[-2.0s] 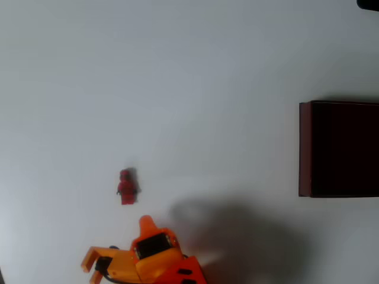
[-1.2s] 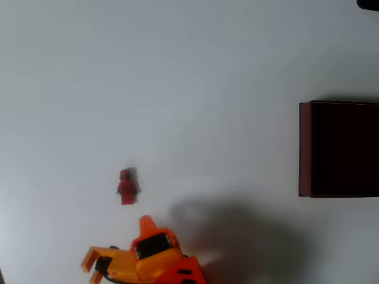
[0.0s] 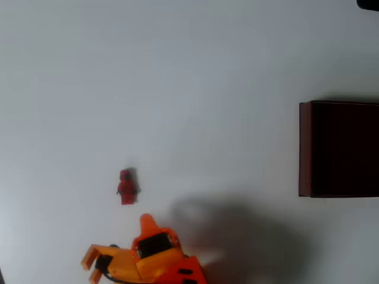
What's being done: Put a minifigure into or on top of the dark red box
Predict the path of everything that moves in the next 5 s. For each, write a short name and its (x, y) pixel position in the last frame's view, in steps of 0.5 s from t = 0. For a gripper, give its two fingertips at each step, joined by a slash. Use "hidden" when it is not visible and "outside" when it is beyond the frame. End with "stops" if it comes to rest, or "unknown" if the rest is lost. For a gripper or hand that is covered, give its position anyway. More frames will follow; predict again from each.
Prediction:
red minifigure: (127, 188) (127, 188) (127, 188) (127, 188) hidden hidden hidden hidden hidden (109, 151) (102, 154)
gripper: (148, 221)/(148, 220) (157, 220)/(160, 217) (130, 232)/(151, 226) (125, 226)/(146, 227) (122, 211)/(142, 212) (118, 203)/(138, 203) (113, 198)/(133, 198) (108, 190)/(124, 190) (109, 177)/(124, 178) (106, 160)/(117, 161) (102, 162)/(104, 162)

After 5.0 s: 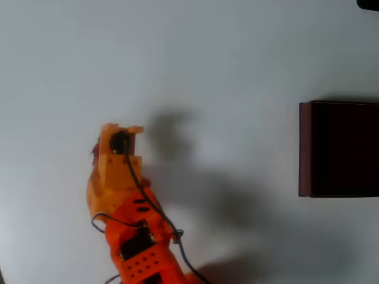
red minifigure: (102, 154) (103, 153) (103, 153) hidden hidden hidden hidden (102, 127) (105, 123) hidden hidden
gripper: (102, 162)/(104, 162) (120, 175)/(138, 176) (142, 209)/(158, 211) (113, 196)/(126, 199) (90, 181)/(103, 185) (87, 170)/(100, 174) (87, 158)/(100, 161) (90, 144)/(106, 147) (97, 140)/(114, 141) (110, 131)/(131, 132) (113, 121)/(135, 120)

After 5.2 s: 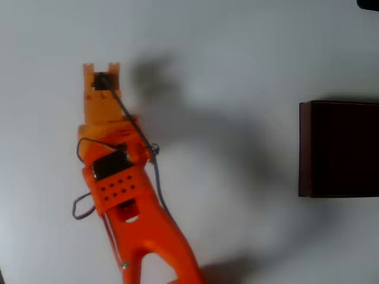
gripper: (111, 122)/(129, 122) (100, 130)/(110, 129) (99, 127)/(105, 127) (117, 144)/(124, 143) (187, 200)/(194, 199) (225, 206)/(233, 205) (313, 194)/(320, 194) (338, 177)/(345, 176) (328, 172)/(345, 169) (234, 187)/(244, 181) (178, 212)/(178, 211)

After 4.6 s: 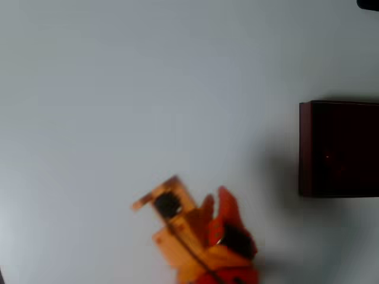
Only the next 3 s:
gripper: (215, 194)/(222, 189) (169, 213)/(169, 213) (145, 222)/(145, 222) (139, 225)/(139, 225) (153, 219)/(153, 219) stops

